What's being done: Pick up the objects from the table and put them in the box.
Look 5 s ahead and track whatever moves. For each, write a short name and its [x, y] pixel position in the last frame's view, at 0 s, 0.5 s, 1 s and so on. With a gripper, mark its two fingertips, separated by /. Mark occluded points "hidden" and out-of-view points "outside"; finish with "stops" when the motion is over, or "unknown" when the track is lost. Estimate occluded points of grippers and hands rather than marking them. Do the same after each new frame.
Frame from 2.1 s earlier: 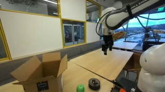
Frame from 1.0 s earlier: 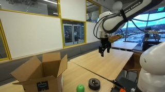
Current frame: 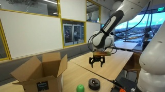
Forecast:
gripper: [101, 67]/[93, 67] [99, 75]/[90, 75] [100, 83]/[91, 82] [103, 86]/[94, 86] [104, 86]/[95, 86] [103, 83]/[95, 83] [99, 79]/[91, 79] [98, 81]/[90, 80] [99, 82]/[91, 82] [102, 85]/[94, 85] [100, 86]/[96, 86]

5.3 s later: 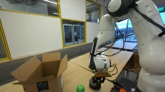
small black and silver stapler: [97, 82] [97, 81] [96, 76] [94, 70] [90, 65] [84, 58] [76, 51] [68, 47] [61, 52] [54, 57] [54, 64]
black tape roll: [95, 84] [95, 83] [95, 82] [95, 81] stops
gripper: [99, 86]/[97, 86] [99, 84]/[97, 84] [98, 79]/[96, 79] [96, 72]/[94, 72] [92, 66]/[91, 66] [85, 60]/[83, 60] [78, 50]/[76, 50] [72, 46]/[69, 46] [65, 50]/[63, 51] [58, 57]/[56, 57] [55, 63]/[53, 64]

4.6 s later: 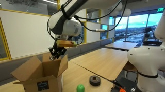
small black and silver stapler: [53, 58] [54, 65] hidden hidden hidden hidden hidden hidden hidden hidden hidden
gripper: [57, 58]/[55, 59] [55, 64]/[53, 65] [57, 65]/[49, 66] [64, 64]/[54, 65] [76, 54]/[68, 56] [85, 52]/[78, 53] [89, 60]/[81, 62] [92, 68]/[84, 70] [94, 74]/[87, 76] [96, 77]/[89, 80] [96, 78]/[90, 81]

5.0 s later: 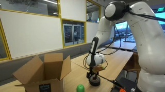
black tape roll: [95, 80] [95, 81] [95, 81] [95, 79] [94, 77] [93, 73] [89, 64] [82, 58] [75, 54] [65, 56] [59, 63]
gripper: [96, 78]/[90, 81] [94, 81]/[89, 83] [94, 83]/[89, 86] [93, 84]/[91, 85] [93, 82]/[91, 84] [91, 75]/[89, 77] [87, 66]/[85, 67] [80, 59]/[78, 60] [72, 56]/[70, 57] [60, 57]/[57, 58] [49, 62]/[46, 63]

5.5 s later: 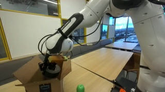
black tape roll: [52, 71] [56, 74] hidden hidden hidden hidden hidden hidden hidden hidden hidden
gripper: [47, 73]/[43, 74] [53, 77]/[48, 78] [58, 71]/[48, 73] [64, 59]/[55, 61] [75, 54]/[68, 56] [86, 59]/[78, 62] [86, 68]/[79, 71] [87, 77]/[80, 81] [88, 81]/[82, 86] [85, 86]/[78, 90] [83, 88]/outside

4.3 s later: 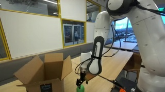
green toy fruit: [80, 89] [80, 89] [80, 90] [81, 83] [81, 77] [81, 67] [77, 58] [69, 53] [62, 53] [59, 58] [57, 66]
gripper: [86, 84]/[80, 88] [84, 87]/[77, 91] [83, 89]/outside [83, 89]/outside [84, 79]/[78, 83] [84, 66]/[79, 69] [81, 57]/[75, 60] [73, 52]/[66, 55] [65, 52]/[57, 54] [62, 57]/[52, 59] [61, 64]/[52, 66]

